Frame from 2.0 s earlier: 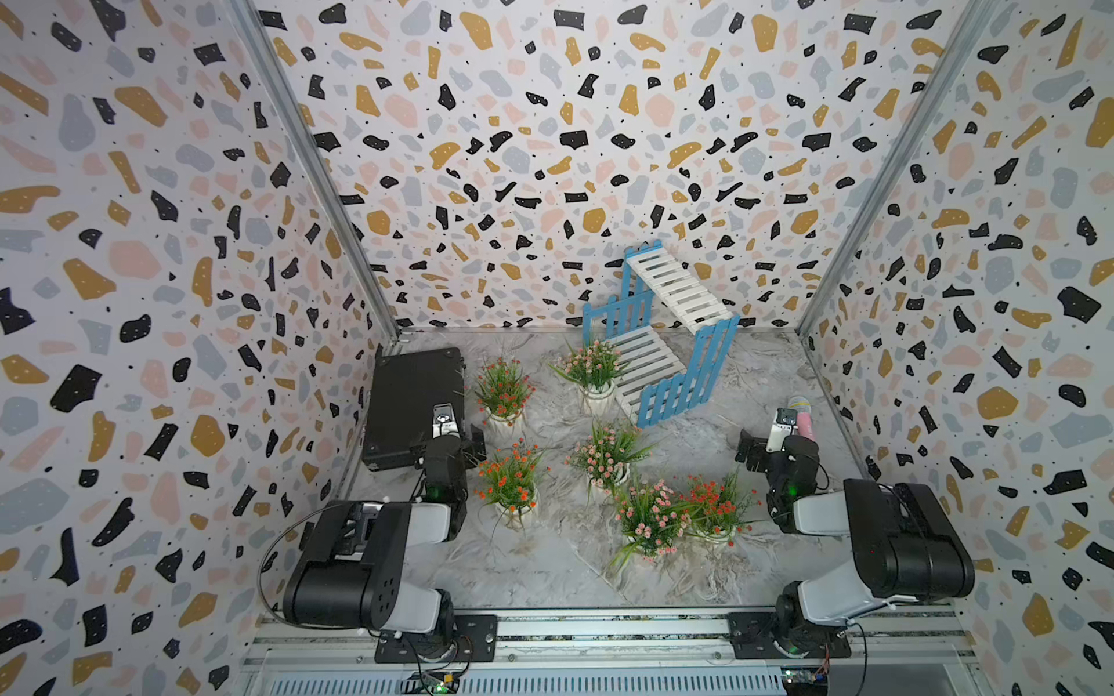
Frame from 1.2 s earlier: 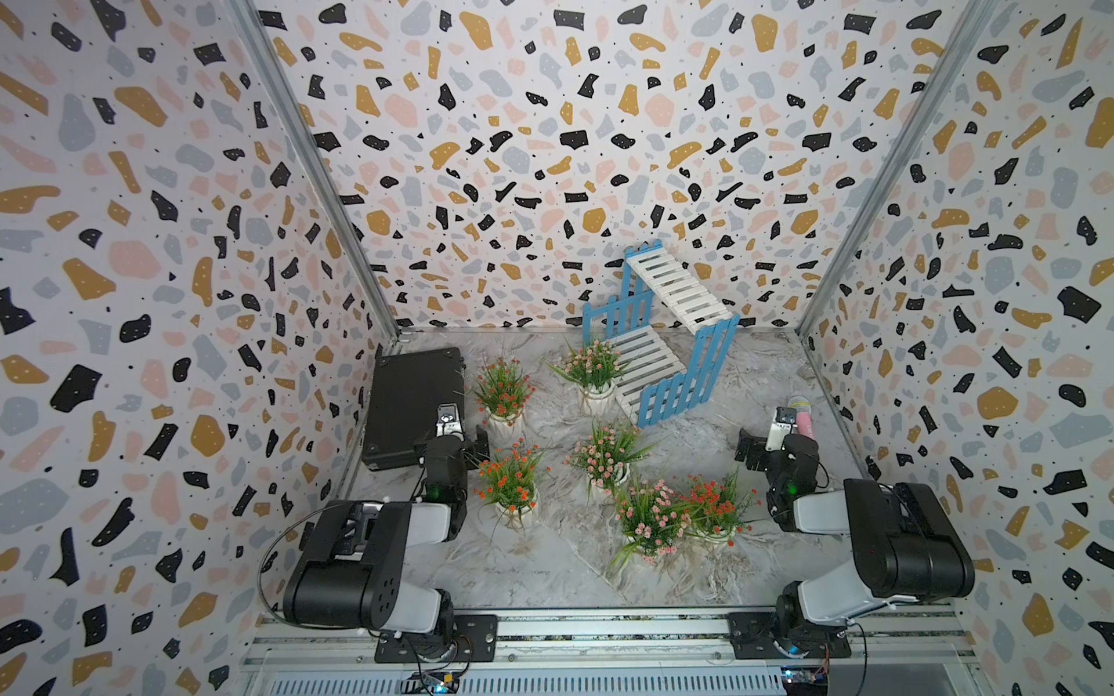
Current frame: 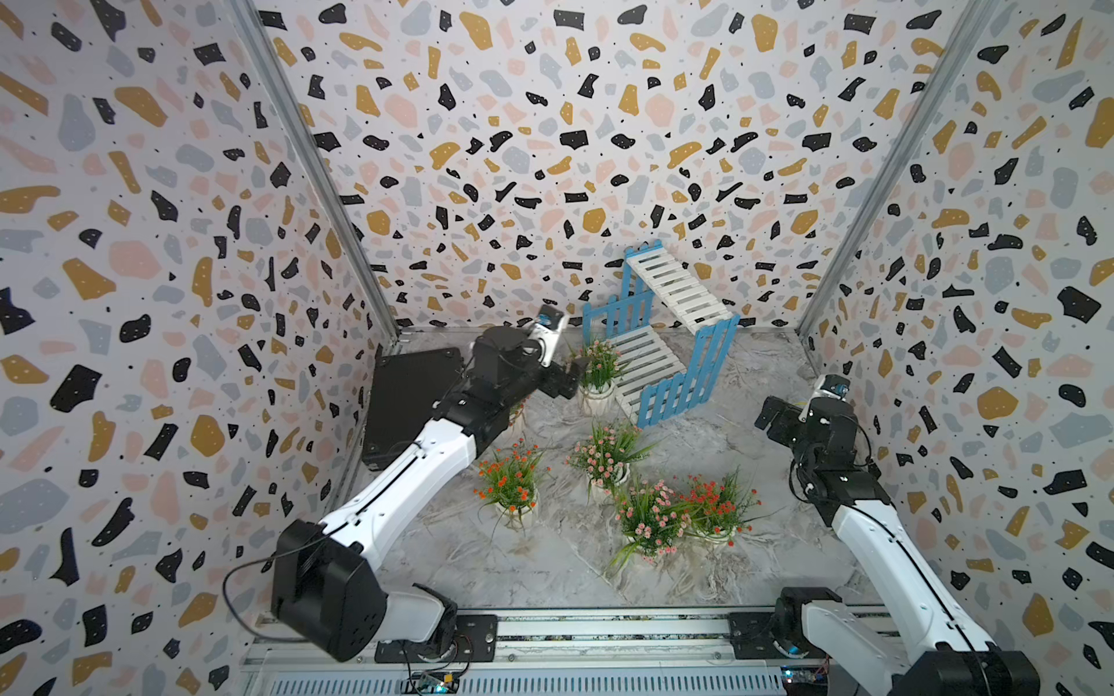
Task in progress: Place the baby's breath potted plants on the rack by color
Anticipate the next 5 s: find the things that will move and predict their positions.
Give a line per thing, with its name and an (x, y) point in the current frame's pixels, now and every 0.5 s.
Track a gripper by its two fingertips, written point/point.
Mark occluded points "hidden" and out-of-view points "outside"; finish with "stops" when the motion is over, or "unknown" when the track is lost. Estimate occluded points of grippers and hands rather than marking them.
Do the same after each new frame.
robot's left gripper: (546, 336)/(587, 360) (638, 374)/(660, 407) (651, 367)/(670, 398) (650, 369)/(665, 392) (652, 377)/(662, 390) (666, 391)/(672, 398) (675, 396)/(681, 401) (687, 391)/(695, 394) (679, 391)/(716, 409) (636, 347)/(679, 365) (580, 357)/(624, 367)
robot's right gripper: (769, 396)/(811, 417) (764, 401)/(804, 421) (763, 409)/(803, 428) (761, 415)/(798, 432) (759, 417)/(795, 434) (760, 416)/(795, 433) (770, 418)/(805, 437) (800, 425)/(836, 449) (785, 427)/(824, 452) (734, 403)/(772, 418) (677, 378)/(713, 389)

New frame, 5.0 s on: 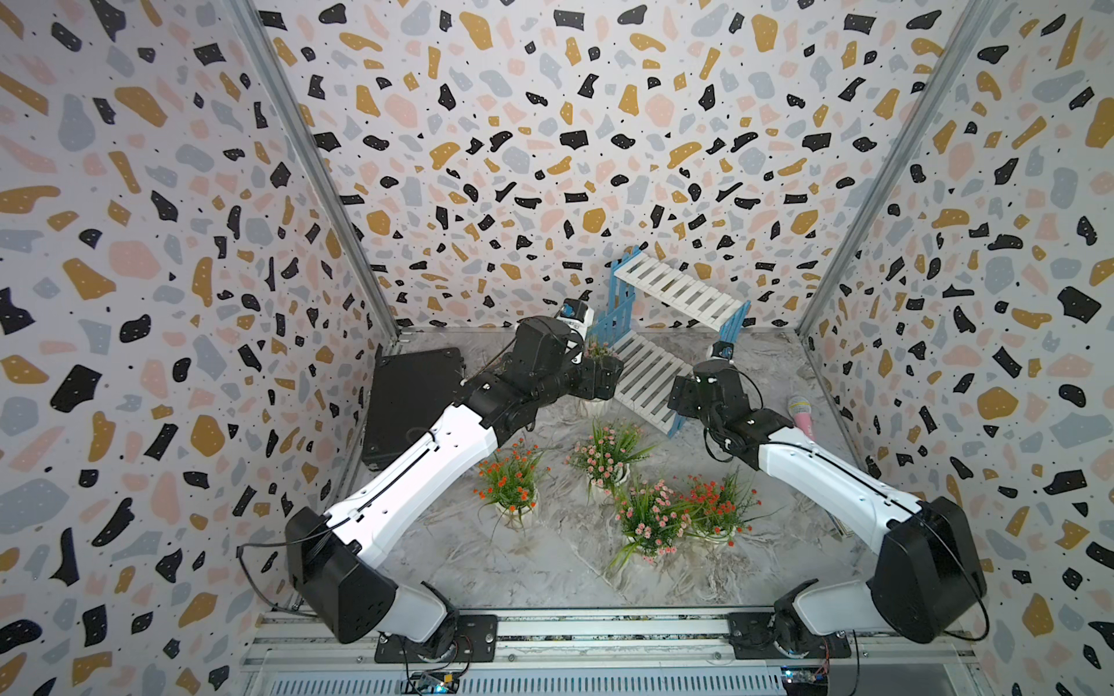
pink flower potted plant: (592, 372) (592, 372) (592, 372) (587, 378) (580, 388) (574, 394) stops
robot's left gripper: (580, 357)/(624, 367) (570, 378)/(614, 388) (565, 380)/(608, 390) (563, 378)/(606, 387) (561, 381)/(604, 390) (561, 384)/(604, 393) (556, 393)/(600, 405) (556, 434)/(598, 457) (566, 481)/(605, 506) (576, 478)/(617, 501) (586, 469)/(626, 490)
robot's right gripper: (677, 378)/(713, 389) (677, 374)/(706, 385) (680, 380)/(695, 386) (688, 382)/(695, 385) (690, 386)/(697, 387) (694, 389)/(701, 390) (683, 391)/(723, 390) (664, 400)/(697, 399) (653, 406)/(681, 406) stops

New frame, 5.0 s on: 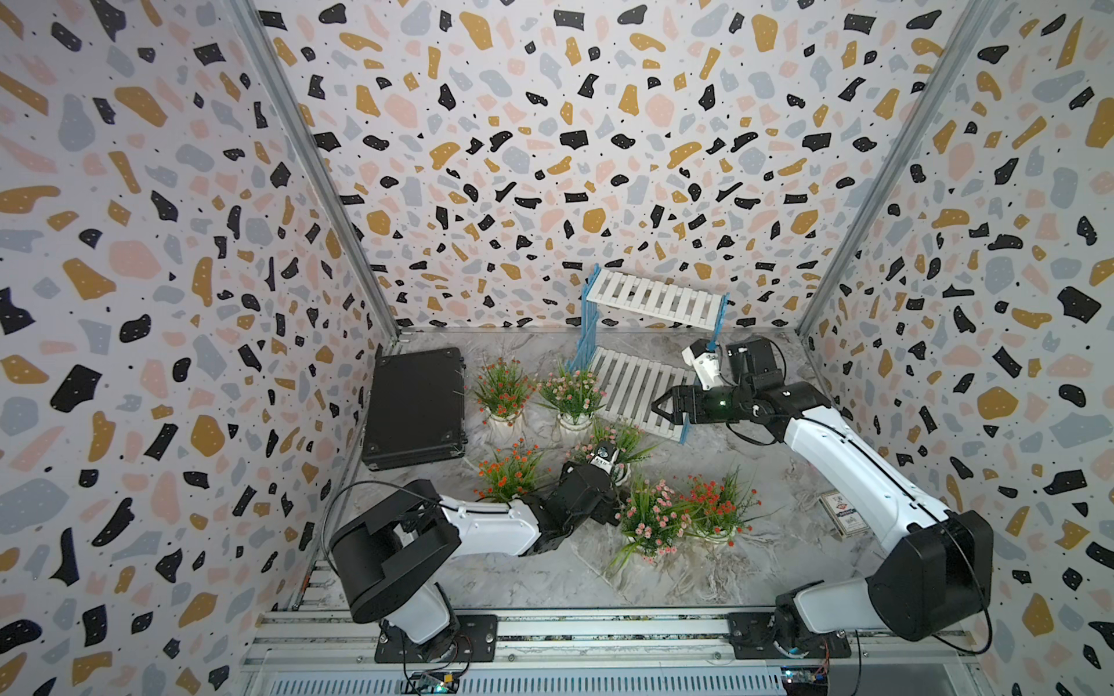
pink flower potted plant: (609, 456) (613, 452) (621, 451) (634, 436) (646, 405) (664, 370) stops
robot's left gripper: (586, 469)/(626, 490) (592, 459)/(628, 478) (601, 461)/(634, 482) (612, 448)/(645, 471) (625, 415)/(659, 437) (641, 381)/(673, 398) (657, 370)/(687, 388) (657, 368)/(689, 389) (642, 360)/(678, 383) (602, 399)/(646, 418) (566, 461)/(610, 466)
robot's right gripper: (652, 403)/(680, 403) (653, 407)/(681, 407) (661, 406)/(689, 404) (685, 391)/(719, 388) (703, 387)/(739, 384) (714, 394)/(751, 392) (714, 402)/(751, 399) (710, 408)/(751, 403) (699, 411)/(738, 406) (683, 412)/(717, 410) (678, 415)/(710, 413)

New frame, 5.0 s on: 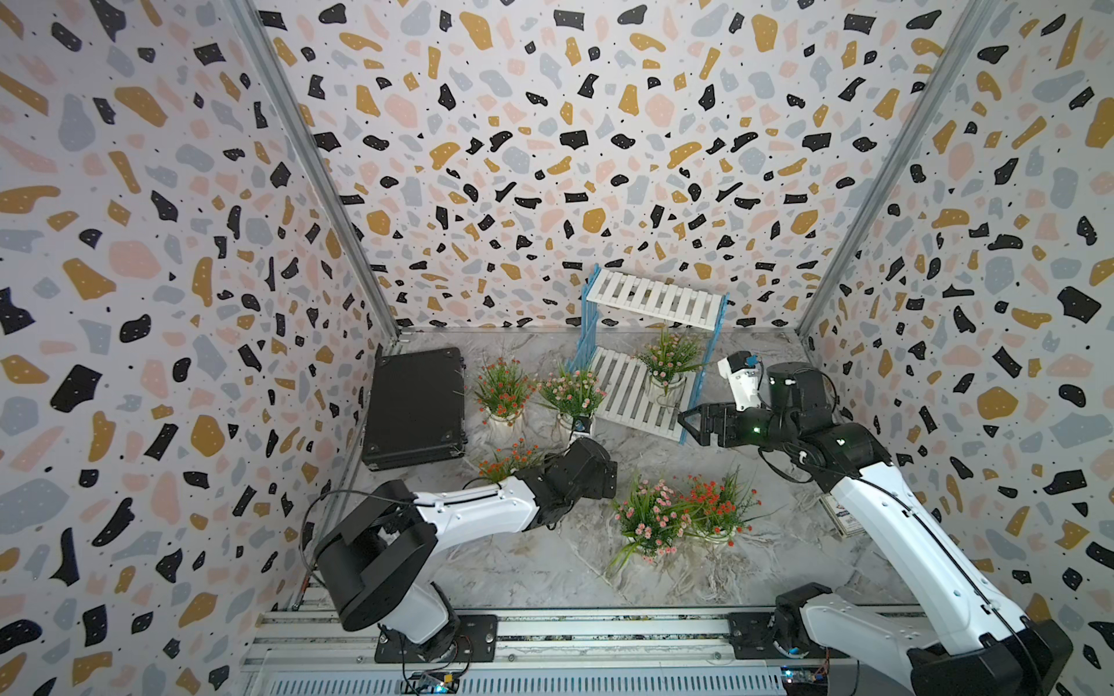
pink flower potted plant: (573, 395) (570, 394) (567, 388) (569, 387) (570, 388) (581, 383) (601, 370) (602, 351) (610, 345) stops
robot's left gripper: (567, 462)/(611, 468) (553, 434)/(596, 431) (554, 415)/(595, 411) (556, 410)/(597, 407) (560, 409)/(594, 409) (573, 420)/(607, 427) (598, 386)/(632, 395) (594, 364)/(627, 372) (601, 350)/(635, 361) (601, 348)/(638, 361) (594, 343)/(634, 360)
robot's right gripper: (678, 415)/(710, 413) (675, 418)/(707, 415) (673, 418)/(705, 415) (673, 418)/(705, 414) (673, 419)/(704, 415) (684, 413)/(716, 409) (702, 403)/(738, 399) (707, 406)/(744, 402) (705, 407)/(742, 403) (697, 412)/(733, 407) (691, 419)/(725, 414)

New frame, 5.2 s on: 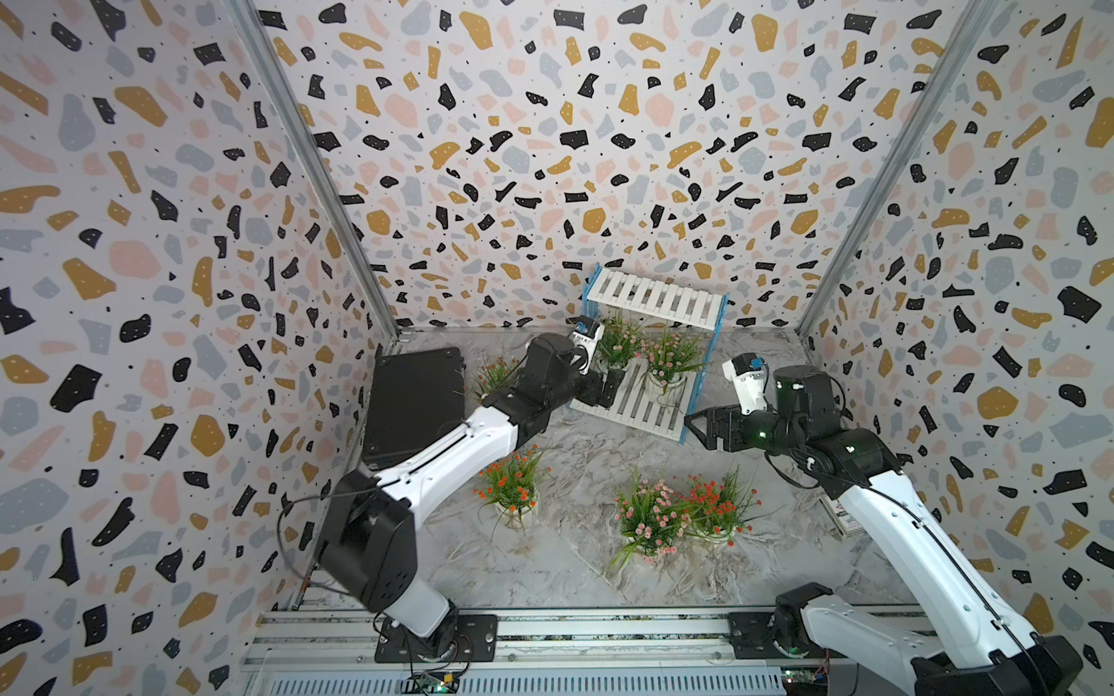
pink flower potted plant: (648, 520) (648, 520) (648, 520) (648, 520) (651, 520) (656, 518) (661, 515) (660, 512) (634, 474) (623, 405) (634, 382)
robot's left gripper: (584, 357)/(625, 376) (581, 451)/(616, 481) (576, 512)/(605, 548) (607, 524)/(633, 568) (632, 514)/(658, 557) (652, 504)/(678, 547) (659, 496)/(684, 539) (659, 496)/(681, 532) (623, 461)/(651, 492) (614, 391)/(644, 411) (628, 375)/(655, 394)
robot's right gripper: (684, 418)/(716, 414) (668, 417)/(695, 414) (665, 416)/(692, 413) (663, 414)/(693, 410) (666, 414)/(697, 409) (669, 417)/(699, 411) (672, 416)/(702, 408) (673, 415)/(704, 407) (693, 406)/(729, 398) (705, 408)/(744, 402) (704, 414)/(743, 407)

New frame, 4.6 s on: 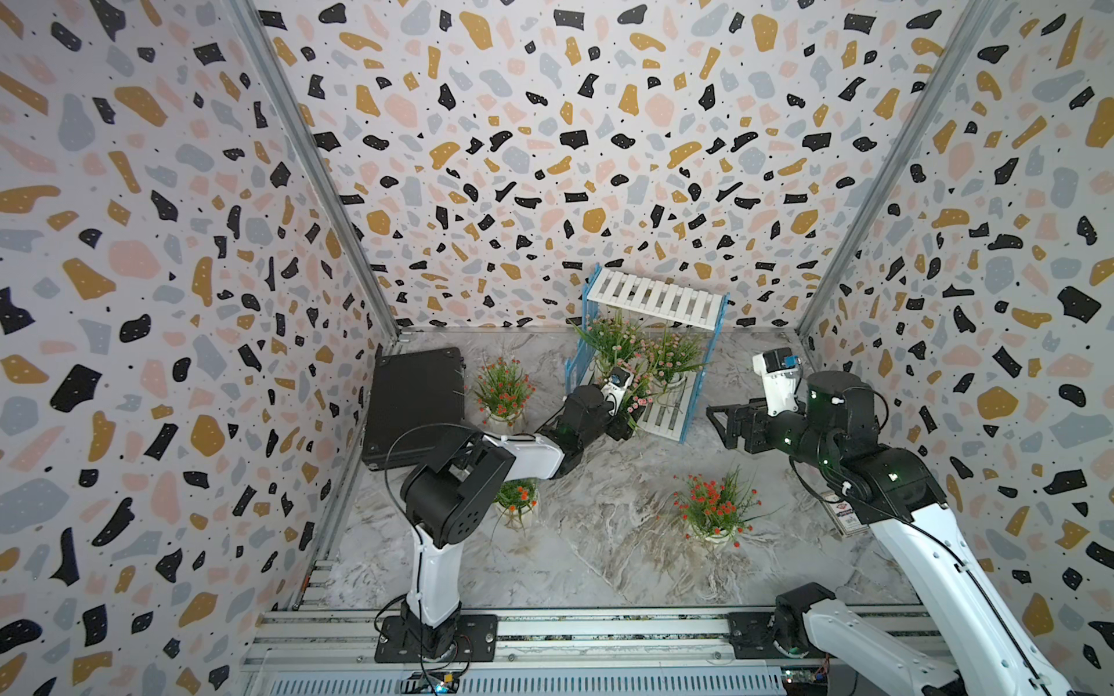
pink flower potted plant: (613, 345) (613, 345) (611, 341) (611, 341) (611, 341) (611, 341) (610, 351) (607, 368) stops
robot's left gripper: (617, 390)/(645, 409) (630, 373)/(657, 392) (627, 369)/(658, 391) (619, 370)/(653, 393) (600, 373)/(636, 396) (574, 385)/(615, 407) (561, 395)/(603, 418) (554, 403)/(597, 425) (580, 429)/(618, 458) (636, 500)/(657, 545) (668, 504)/(687, 551)
robot's right gripper: (706, 410)/(745, 403) (703, 414)/(741, 407) (698, 414)/(737, 408) (687, 407)/(725, 404) (680, 396)/(714, 398) (684, 388)/(706, 392) (693, 389)/(702, 390) (702, 398)/(716, 397) (705, 380)/(742, 380) (735, 440)/(764, 460) (727, 455)/(750, 479)

